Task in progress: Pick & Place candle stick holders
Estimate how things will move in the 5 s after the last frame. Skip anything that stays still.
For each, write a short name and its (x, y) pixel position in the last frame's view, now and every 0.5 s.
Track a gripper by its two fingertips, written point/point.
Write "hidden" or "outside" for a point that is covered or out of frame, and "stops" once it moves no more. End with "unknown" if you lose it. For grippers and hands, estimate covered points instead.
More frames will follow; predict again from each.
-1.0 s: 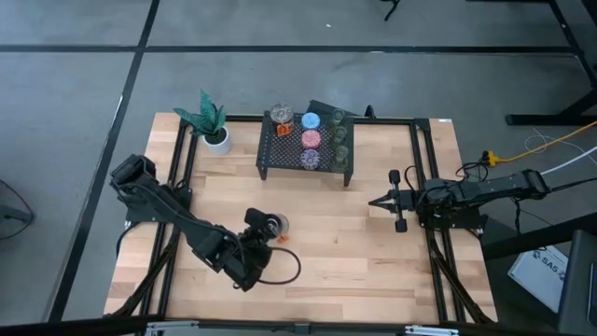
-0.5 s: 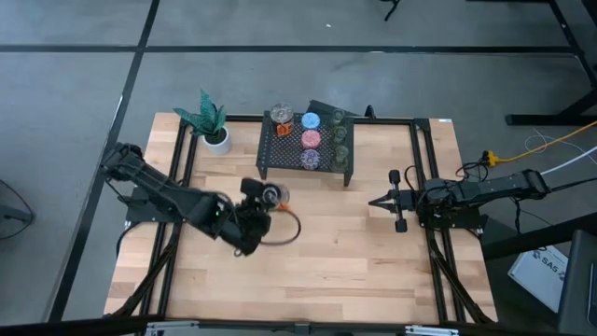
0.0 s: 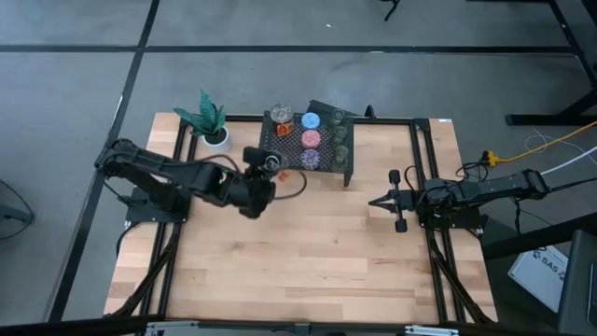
clear glass candlestick holder with orange tag: (277, 165) (279, 151) (281, 143) (280, 145) (280, 146) (280, 147) (280, 147) (279, 148) (281, 140) stops
robot's left gripper: (271, 176)/(271, 176) (278, 156)/(278, 156) (279, 154)/(279, 154) (278, 151)/(278, 152) (279, 154)/(279, 154) (277, 143)/(277, 149) (276, 143)/(276, 151) (277, 171)/(276, 177) (277, 152)/(277, 157) (269, 173)/(269, 178) (251, 199)/(251, 203)

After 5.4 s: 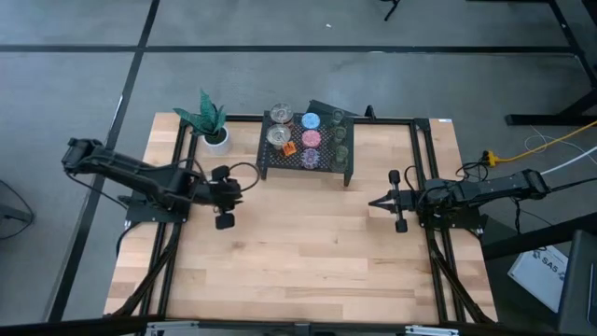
robot's left gripper: (243, 198)/(243, 202) (250, 202)/(250, 207) (249, 204)/(248, 208) (244, 201)/(243, 205) (242, 189)/(242, 193) (236, 183)/(236, 188) (236, 196)/(235, 201) stops

